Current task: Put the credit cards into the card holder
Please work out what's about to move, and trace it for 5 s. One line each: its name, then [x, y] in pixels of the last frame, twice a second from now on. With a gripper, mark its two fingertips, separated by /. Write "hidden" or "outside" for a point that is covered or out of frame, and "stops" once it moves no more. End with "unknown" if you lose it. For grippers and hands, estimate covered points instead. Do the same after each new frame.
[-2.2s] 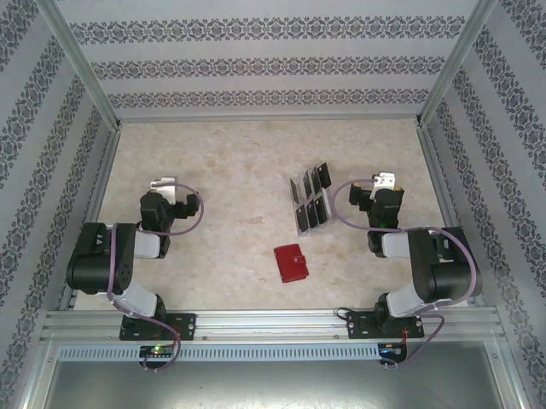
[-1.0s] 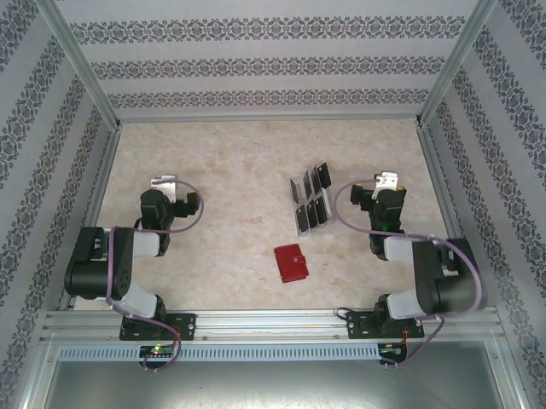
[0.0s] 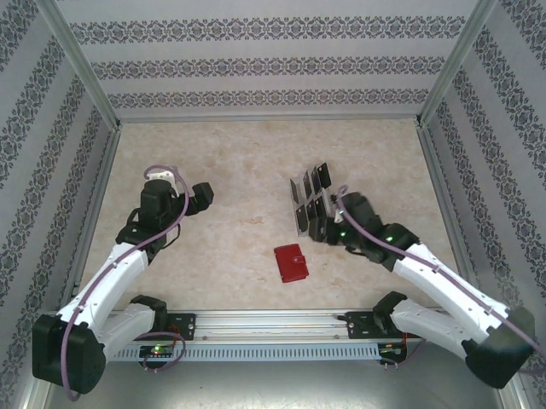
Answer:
red card holder wallet: [291, 262] [291, 262] [291, 262] [292, 263] [292, 261] [282, 248] [271, 236] [267, 231] [267, 230] stops
robot's left gripper: [180, 194]/[207, 187] [189, 207]/[216, 198] [189, 204]/[216, 194] [191, 205]/[217, 196] [191, 203]/[218, 194] [199, 203]/[224, 194] [224, 216]/[241, 204] [239, 218]/[254, 207] [254, 219]/[258, 216] [258, 211]/[259, 211] [261, 209]/[262, 208]
robot's right gripper: [313, 226]/[328, 228] [290, 253]/[304, 251] [289, 257]/[301, 255] [294, 259]/[304, 257] [298, 259]/[300, 259] [294, 254]/[294, 254] [278, 227]/[278, 227] [271, 223]/[272, 223] [270, 221]/[271, 221] [285, 216]/[293, 216] [281, 218]/[289, 219]

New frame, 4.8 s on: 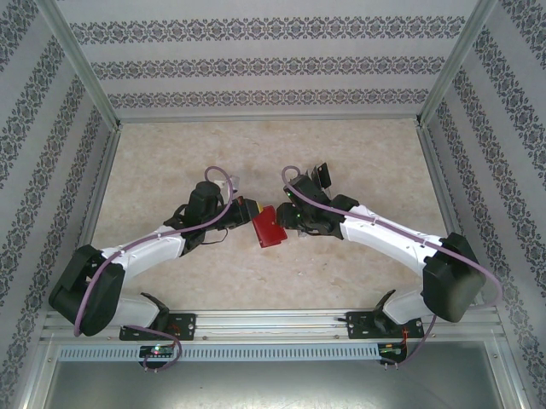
red card holder wallet: [270, 227] [270, 227] [270, 231] [271, 235] [272, 239] [272, 240] stops
robot's left gripper: [261, 208]/[261, 208] [261, 208]/[262, 208] [232, 213]/[246, 207] [229, 223]/[244, 218] [238, 234]/[252, 229] [251, 227]/[262, 222] [250, 224]/[262, 219] [245, 224]/[260, 221] [248, 224]/[262, 221] stops
robot's right gripper: [281, 217]/[290, 217] [289, 224]/[289, 224] [277, 225]/[277, 225] [278, 232]/[279, 232] [298, 244]/[298, 244] [299, 248]/[300, 248] [301, 250]/[301, 250] [306, 262]/[306, 262] [304, 259]/[314, 261] [287, 242]/[292, 243] [287, 252]/[288, 252]

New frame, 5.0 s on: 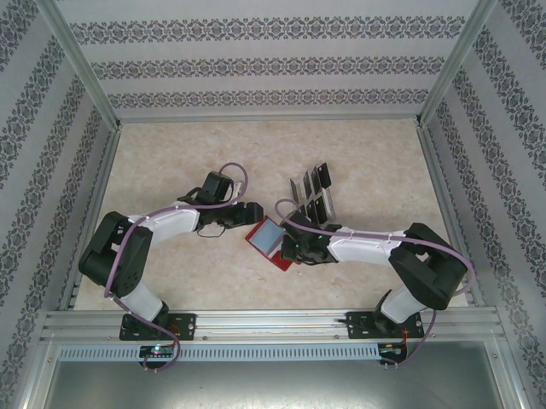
red card holder wallet: [272, 244] [269, 243] [269, 243] [269, 243] [269, 243] [270, 241] [271, 240] [269, 240] [257, 239] [248, 239] [254, 243]
robot's left gripper: [247, 221]/[263, 217] [249, 221]/[265, 219] [253, 228]/[268, 225] [252, 227]/[265, 224] [247, 229]/[262, 226] [254, 225]/[262, 223] [257, 223]/[263, 221] [261, 223]/[261, 223] [241, 218]/[241, 218] [231, 233]/[232, 233] [241, 233]/[241, 232]
robot's right gripper: [287, 252]/[288, 252] [285, 251]/[286, 251] [285, 251]/[285, 251] [285, 251]/[286, 251] [285, 251]/[286, 251] [285, 251]/[285, 251] [285, 251]/[285, 251] [285, 251]/[285, 251] [270, 245]/[278, 246] [265, 237]/[275, 238] [260, 242]/[272, 243]

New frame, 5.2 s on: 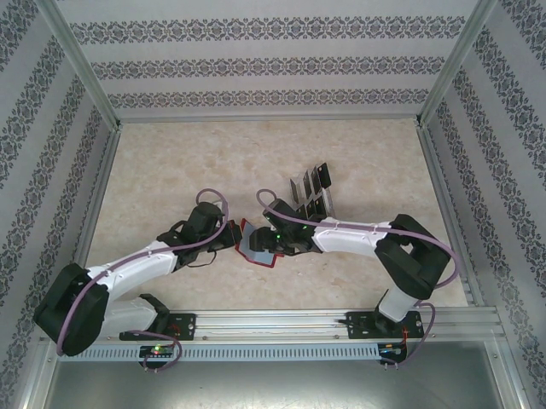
robot's left gripper: [240, 233]/[241, 233] [230, 237]/[230, 237] [227, 239]/[227, 239] [227, 240]/[227, 240] [228, 239]/[228, 239] [229, 239]/[236, 235] [224, 239]/[235, 234] [234, 229]/[243, 223] [197, 211]/[211, 201] [181, 217]/[196, 203] [185, 217]/[200, 204]
robot's right gripper: [253, 245]/[269, 247] [249, 247]/[265, 249] [270, 246]/[284, 247] [247, 243]/[257, 244] [265, 244]/[278, 246] [244, 241]/[259, 242] [243, 242]/[260, 243] [260, 243]/[277, 245] [239, 243]/[257, 244] [223, 248]/[245, 243] [232, 253]/[246, 248]

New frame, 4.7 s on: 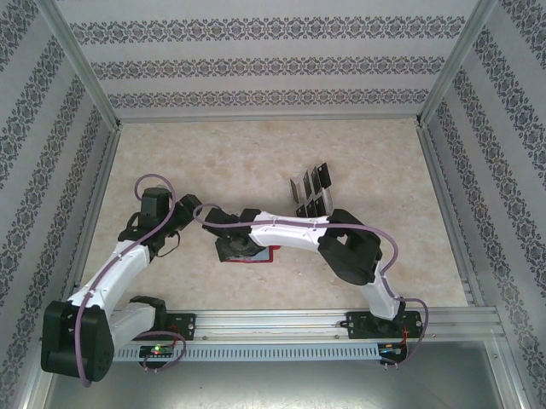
robot's left gripper: [182, 217]/[197, 204] [187, 218]/[202, 204] [200, 225]/[218, 214] [219, 245]/[242, 244] [207, 246]/[231, 247] [207, 245]/[232, 245] [211, 236]/[237, 236] stops
robot's right gripper: [227, 252]/[248, 246] [230, 253]/[248, 248] [251, 235]/[263, 234] [270, 248]/[275, 248] [270, 245]/[274, 245] [267, 218]/[276, 219] [293, 210]/[305, 209] [298, 214]/[310, 212] [296, 217]/[307, 215] stops

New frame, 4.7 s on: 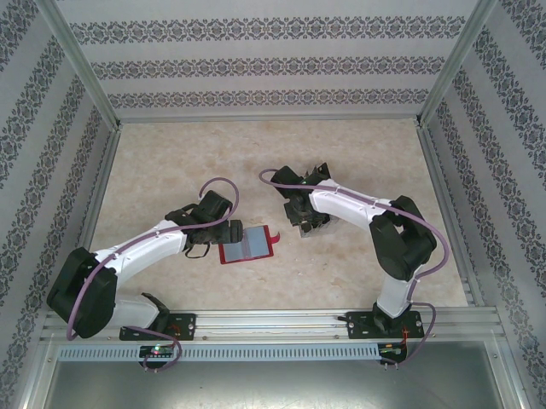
black credit card: [302, 219] [302, 218] [301, 218] [301, 217] [294, 211] [284, 210] [260, 228] [253, 233] [246, 239] stops
robot's left gripper: [209, 233]/[236, 232] [210, 233]/[236, 232] [210, 233]/[237, 232] [212, 232]/[238, 231] [212, 232]/[238, 231] [208, 234]/[235, 234] [203, 245]/[230, 245] [199, 249]/[225, 250] stops
robot's right gripper: [300, 218]/[311, 215] [299, 221]/[309, 218] [300, 220]/[307, 218] [302, 218]/[305, 217] [303, 217]/[303, 216] [292, 206]/[292, 206] [265, 224]/[265, 224] [259, 231]/[259, 231] [251, 236]/[251, 236] [251, 239]/[251, 239] [251, 241]/[251, 241]

